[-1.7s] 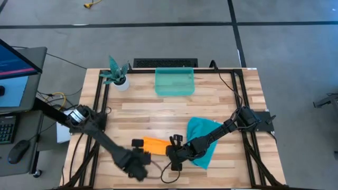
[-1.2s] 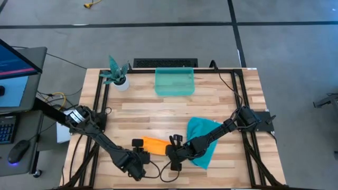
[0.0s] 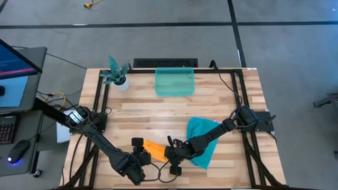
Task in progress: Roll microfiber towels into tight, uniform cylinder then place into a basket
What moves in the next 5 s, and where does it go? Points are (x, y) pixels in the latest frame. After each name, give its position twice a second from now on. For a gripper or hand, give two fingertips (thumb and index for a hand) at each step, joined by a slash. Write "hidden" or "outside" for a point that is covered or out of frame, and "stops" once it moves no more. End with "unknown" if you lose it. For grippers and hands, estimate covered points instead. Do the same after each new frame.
robot's left gripper: (146, 149)/(146, 154) (147, 145)/(148, 149) (148, 141)/(149, 145) (146, 142)/(148, 146) (146, 142)/(148, 146) (146, 142)/(148, 146) (146, 142)/(148, 146) (146, 142)/(148, 146) (139, 144)/(141, 149) (135, 142)/(136, 148) (125, 136)/(127, 144)
robot's right gripper: (169, 161)/(169, 160) (169, 160)/(169, 160) (169, 161)/(169, 159) (173, 154)/(174, 148) (170, 147)/(171, 142) (167, 148)/(168, 139) (168, 154)/(170, 146) (169, 151)/(170, 150) stops

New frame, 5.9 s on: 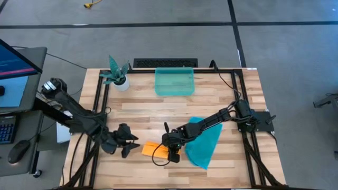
orange microfiber towel: (161, 150) (161, 150) (161, 151) (161, 151) (160, 148) (161, 135) (165, 113) (169, 92) (172, 81) (173, 77) (173, 76)
robot's left gripper: (139, 139)/(140, 145) (140, 137)/(142, 144) (144, 142)/(148, 148) (148, 146)/(150, 151) (149, 148)/(149, 149) (150, 133)/(150, 133) (156, 112)/(156, 112) (158, 89)/(158, 90) (165, 81)/(165, 81) (163, 77)/(164, 77) (163, 76)/(163, 76)
robot's right gripper: (170, 152)/(170, 152) (170, 152)/(170, 152) (170, 152)/(170, 151) (170, 152)/(170, 152) (169, 149)/(169, 148) (170, 135)/(170, 135) (172, 114)/(172, 113) (175, 90)/(175, 90) (180, 81)/(180, 81) (181, 77)/(181, 76) (182, 75)/(182, 75)

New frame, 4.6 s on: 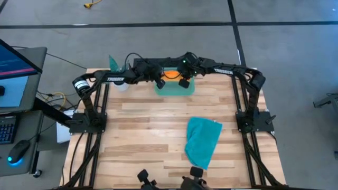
hand on the right: (201, 189)/(204, 185) (203, 188)/(202, 180) (202, 188)/(201, 180) (201, 186)/(202, 176) (204, 188)/(207, 180) outside outside outside outside outside outside
robot's left gripper: (163, 75)/(163, 75) (162, 75)/(162, 76) (162, 76)/(162, 77) (161, 75)/(163, 78) (161, 75)/(163, 78) (157, 78)/(159, 81) (161, 105)/(162, 109) (163, 123)/(163, 127) stops
robot's right gripper: (181, 75)/(181, 75) (182, 74)/(182, 74) (182, 76)/(182, 76) (181, 76)/(182, 74) (182, 74)/(184, 68) (190, 89)/(192, 83) (195, 113)/(197, 108) (192, 135)/(194, 131) (208, 122)/(210, 120) (210, 129)/(213, 128) (206, 127)/(209, 126)

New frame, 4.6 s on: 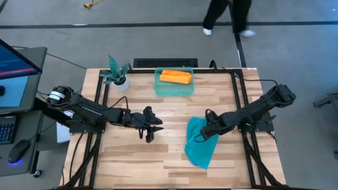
teal microfiber towel: (202, 141) (196, 140) (192, 138) (192, 138) (192, 136) (191, 126) (191, 123) (191, 123) (188, 127) (185, 136) (184, 138)
robot's right gripper: (210, 128)/(213, 127) (200, 124)/(203, 123) (184, 122)/(186, 120) (202, 140)/(203, 139) (204, 135)/(205, 135) (200, 117)/(200, 117) (187, 114)/(188, 114) (181, 119)/(181, 119) (179, 129)/(179, 129) (176, 149)/(176, 149) (183, 141)/(183, 141)

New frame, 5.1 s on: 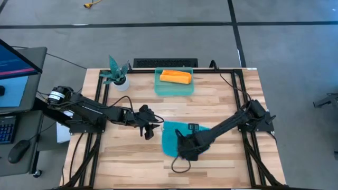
teal microfiber towel: (184, 138) (184, 138) (184, 138) (184, 138) (184, 138) (184, 138) (184, 138) (184, 138) (183, 138) (179, 135) (177, 134)
robot's left gripper: (159, 121)/(160, 125) (161, 121)/(162, 125) (162, 119)/(165, 125) (163, 116)/(166, 123) (165, 119)/(168, 125) (163, 124)/(166, 129) (162, 128)/(166, 132) (164, 127)/(164, 128) (164, 127)/(164, 127) (158, 122)/(158, 122) (157, 120)/(157, 120)
robot's right gripper: (188, 141)/(188, 140) (199, 131)/(199, 130) (199, 130)/(200, 129) (199, 129)/(200, 128) (199, 129)/(199, 128) (199, 129)/(199, 128) (199, 129)/(199, 128) (199, 129)/(199, 128) (197, 126)/(197, 125) (202, 118)/(203, 117) (205, 119)/(206, 118)

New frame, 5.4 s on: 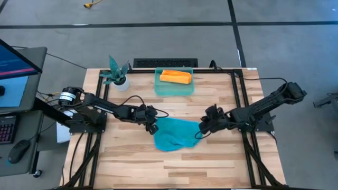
robot's left gripper: (157, 120)/(157, 120) (157, 120)/(157, 120) (157, 120)/(157, 120) (157, 121)/(157, 121) (157, 121)/(157, 121) (157, 121)/(157, 121) (157, 121)/(157, 121) (157, 121)/(157, 121) (158, 118)/(158, 118) (159, 125)/(159, 125) (155, 134)/(155, 134)
robot's right gripper: (200, 119)/(202, 117) (198, 120)/(200, 117) (197, 123)/(202, 119) (196, 126)/(201, 122) (196, 128)/(199, 125) (196, 129)/(200, 125) (193, 134)/(197, 128) (195, 132)/(197, 129) (194, 130)/(195, 129) (190, 133)/(190, 132) (192, 142)/(192, 142)

